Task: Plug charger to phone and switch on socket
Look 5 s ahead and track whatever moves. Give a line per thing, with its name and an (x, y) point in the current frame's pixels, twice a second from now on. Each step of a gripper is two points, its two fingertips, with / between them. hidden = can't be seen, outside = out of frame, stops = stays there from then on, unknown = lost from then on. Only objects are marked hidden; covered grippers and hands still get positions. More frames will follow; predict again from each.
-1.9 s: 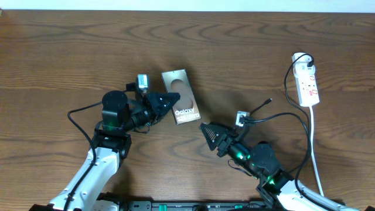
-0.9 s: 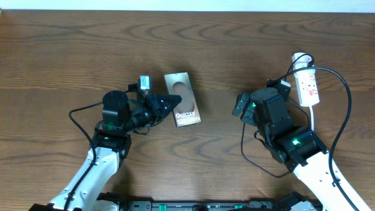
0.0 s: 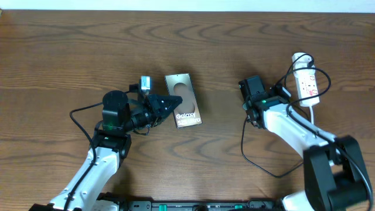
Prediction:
Galaxy smartphone: (183, 101) (183, 101) (183, 100) (183, 100) (183, 88) (186, 87) (188, 89) (189, 91) stops
black charger cable: (281, 122) (281, 122) (281, 122) (278, 123) (271, 128) (262, 134) (258, 134) (255, 134) (255, 133) (255, 133) (254, 130)
robot's left gripper: (180, 99)/(181, 99) (180, 99)/(181, 99) (180, 98)/(180, 98) (180, 98)/(180, 98) (180, 86)/(180, 86) (183, 86)/(183, 86) (186, 92)/(186, 92) stops
robot's right gripper: (256, 103)/(269, 116) (260, 95)/(269, 105) (262, 101)/(267, 107) (254, 100)/(254, 100) (234, 123)/(234, 123) (212, 138)/(212, 138) (203, 137)/(203, 137) (196, 137)/(196, 137) (196, 135)/(196, 135) (196, 133)/(196, 133) (198, 132)/(198, 132)

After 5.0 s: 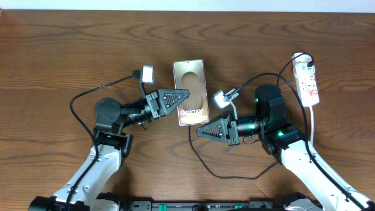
Galaxy smartphone: (191, 93) (161, 82) (153, 82) (155, 86) (156, 87) (158, 87) (164, 88) (170, 88) (173, 86) (175, 85) (178, 83)
robot's left gripper: (188, 92)/(188, 92) (156, 79)/(156, 79) (151, 84)/(152, 84) (153, 86)/(153, 86) (153, 86)/(153, 86) (153, 87)/(153, 87) (154, 87)/(154, 87) (168, 87)/(168, 87) (177, 86)/(177, 86) (175, 84)/(175, 83) (175, 83)/(175, 83)
robot's right gripper: (198, 132)/(198, 132) (203, 130)/(212, 128) (194, 111)/(209, 110) (182, 118)/(195, 118) (193, 125)/(194, 125) (207, 125)/(207, 125) (201, 141)/(201, 141) (195, 149)/(195, 149) (198, 143)/(198, 143) (193, 138)/(193, 138) (191, 136)/(191, 136)

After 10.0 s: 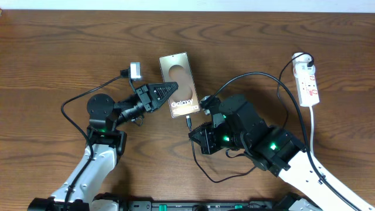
robot's right gripper: (190, 135)/(190, 135) (190, 134)/(190, 134) (189, 134)/(189, 134) (190, 134)/(190, 134) (190, 135)/(190, 135) (189, 133)/(189, 133) (189, 131)/(189, 131) (188, 125)/(188, 125) (188, 121)/(191, 120) (188, 129)/(193, 127) (189, 121)/(189, 121)

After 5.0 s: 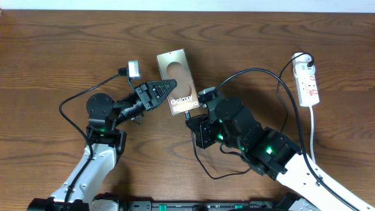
Galaxy smartphone: (178, 81) (174, 78) (171, 73) (170, 73) (174, 78) (180, 86) (186, 93) (187, 100) (187, 105) (186, 109) (185, 109)
black charger cable: (249, 129) (249, 127) (249, 125) (248, 125) (247, 127) (247, 131) (247, 134) (247, 136) stops
robot's left gripper: (175, 82)/(175, 82) (172, 78)/(172, 78) (169, 75)/(169, 74) (168, 73)/(168, 73) (169, 75)/(169, 74) (177, 85)/(177, 85) (182, 92)/(182, 92) (185, 101)/(185, 101) (184, 104)/(185, 104) (184, 108)/(184, 108) (184, 108)/(184, 108)
robot's right gripper: (189, 121)/(189, 121) (186, 116)/(186, 116) (186, 110)/(186, 110) (183, 109)/(183, 109) (180, 113)/(180, 112) (180, 125)/(189, 121) (186, 138)/(209, 126) (207, 147)/(235, 139) (215, 143)/(244, 139) (217, 145)/(247, 141) (214, 146)/(244, 143)

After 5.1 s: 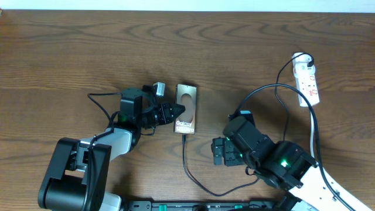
robot's left gripper: (183, 108)/(184, 108) (182, 108)/(183, 108) (181, 107)/(181, 107) (183, 110)/(184, 110) (179, 111)/(184, 109) (177, 111)/(190, 107) (176, 110)/(190, 107) (174, 110)/(189, 108) (178, 110)/(196, 111) (178, 109)/(197, 111) (149, 107)/(172, 107)

